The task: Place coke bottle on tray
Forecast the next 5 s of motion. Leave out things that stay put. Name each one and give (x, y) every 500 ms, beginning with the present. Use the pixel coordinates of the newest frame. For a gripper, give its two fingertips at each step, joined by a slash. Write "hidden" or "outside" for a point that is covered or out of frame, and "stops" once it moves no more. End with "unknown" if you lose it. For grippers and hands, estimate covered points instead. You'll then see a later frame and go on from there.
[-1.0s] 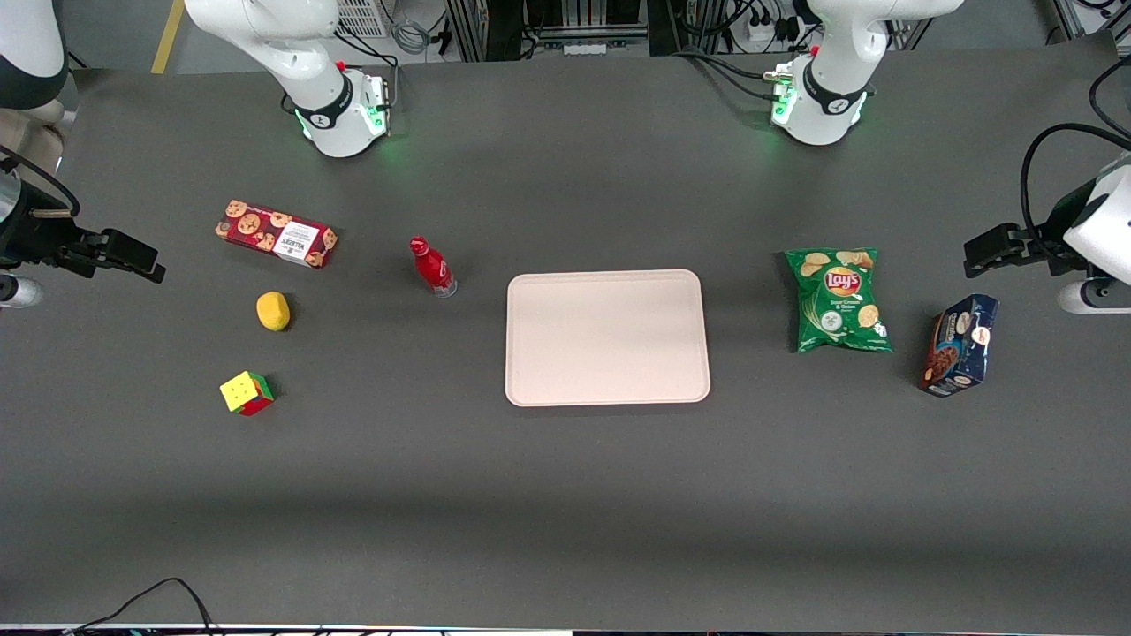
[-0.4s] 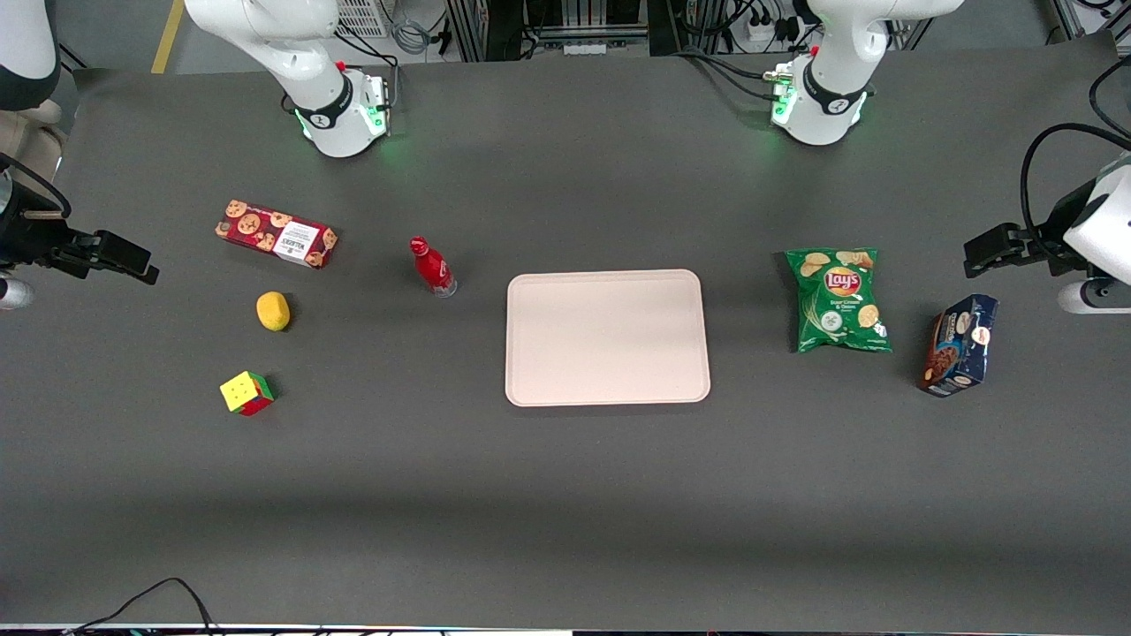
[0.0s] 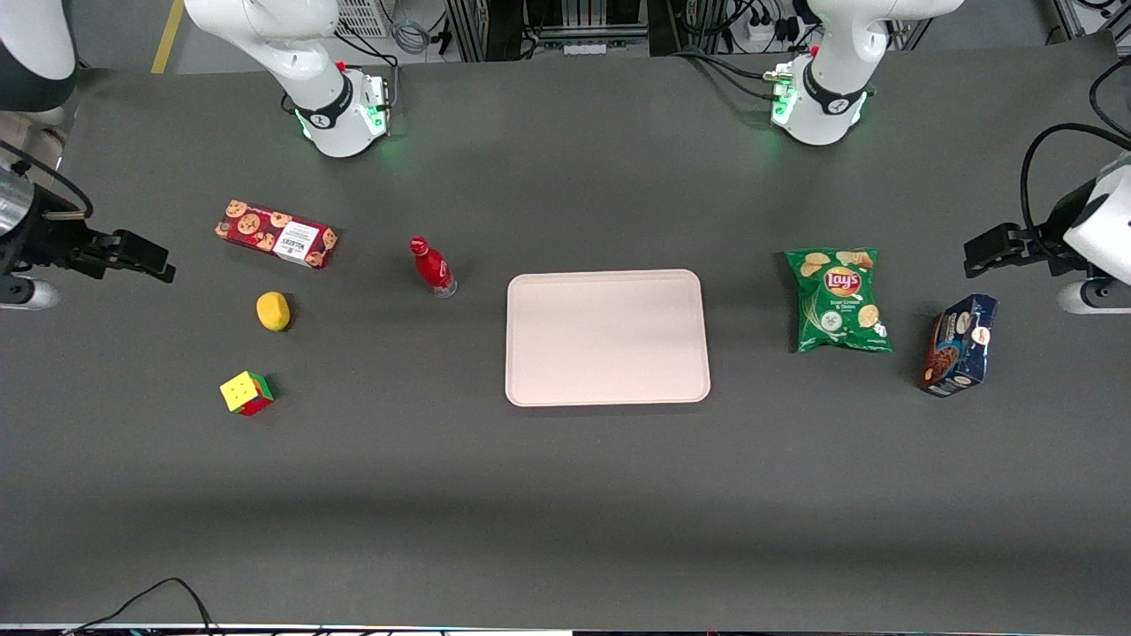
gripper: (110, 274)/(173, 277) (208, 255)/(274, 244) (299, 227)/(362, 214) (374, 241)/(430, 232) (394, 261)/(444, 255) (404, 256)/(451, 249) (403, 257)/(450, 250) (412, 257)/(444, 252) (419, 255)/(441, 251) (418, 249)/(442, 244) (404, 226)/(432, 220)

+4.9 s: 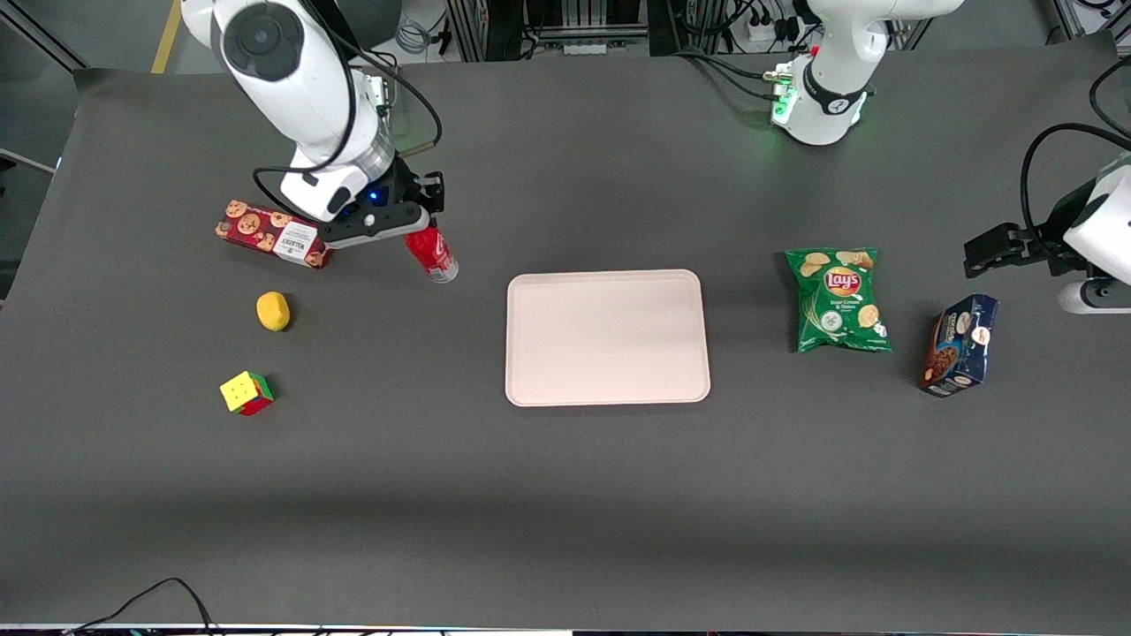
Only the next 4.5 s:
red coke bottle: (428, 249) (480, 238) (524, 303) (529, 319) (531, 327) stops
gripper: (405, 228)/(433, 222) (458, 217)/(487, 212) (509, 285)/(535, 283) (515, 311)/(540, 308) (521, 319)/(545, 316) (517, 319)/(548, 316) (506, 319)/(556, 315) (464, 316)/(521, 305) (277, 278)/(349, 266) (186, 283)/(254, 285)

